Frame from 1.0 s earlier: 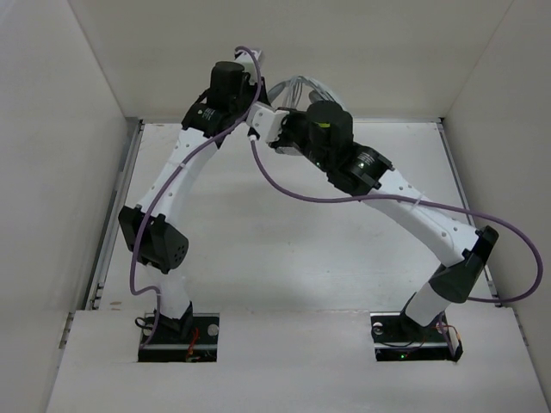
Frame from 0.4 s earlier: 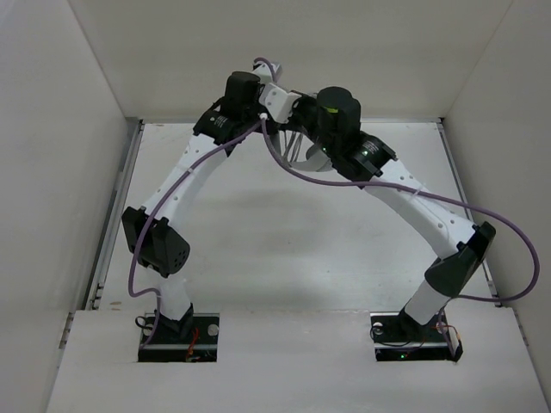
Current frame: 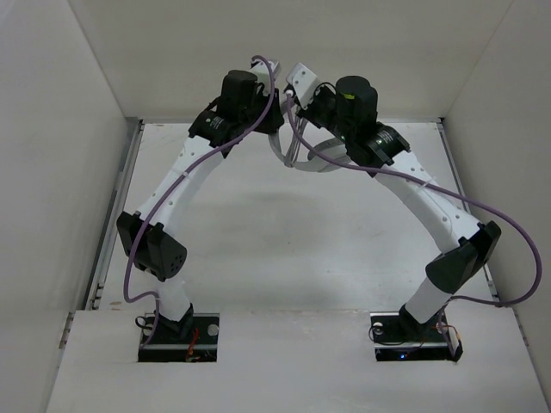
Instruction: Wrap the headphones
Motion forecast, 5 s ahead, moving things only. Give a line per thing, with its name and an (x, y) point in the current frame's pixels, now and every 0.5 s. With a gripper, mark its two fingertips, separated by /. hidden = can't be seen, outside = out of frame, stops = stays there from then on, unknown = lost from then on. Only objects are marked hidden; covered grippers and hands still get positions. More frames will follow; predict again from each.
white headphones with grey cable: (310, 134) (310, 135) (310, 134) (311, 132) (312, 132) (312, 132) (312, 134) (306, 145) (300, 160) (294, 171) (289, 174)
robot's left gripper: (279, 119)/(282, 120) (279, 121)/(282, 121) (277, 120)/(280, 121) (276, 119)/(279, 119) (276, 119)/(279, 119) (276, 119)/(279, 120) (276, 120)/(279, 121) (271, 130)/(274, 130) (269, 149)/(272, 150) (264, 166)/(267, 166) (257, 166)/(267, 167)
robot's right gripper: (305, 95)/(305, 95) (299, 103)/(299, 103) (298, 106)/(301, 103) (313, 97)/(318, 92) (308, 102)/(317, 93) (304, 109)/(313, 95) (314, 114)/(322, 102) (362, 79)/(375, 72) (366, 112)/(378, 106) (377, 120)/(390, 115) (378, 125)/(391, 121)

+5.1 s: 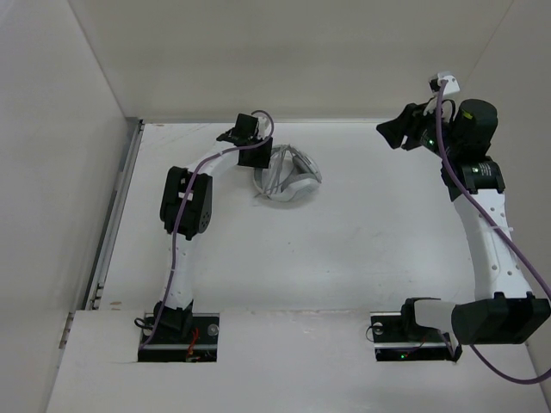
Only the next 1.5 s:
robot's left gripper: (256, 165)/(268, 167) (245, 158)/(264, 160) (222, 134)/(251, 138) (122, 153)/(158, 149)
robot's right gripper: (378, 125)/(391, 121) (377, 130)/(390, 126) (381, 157)/(394, 152) (427, 185)/(459, 186)

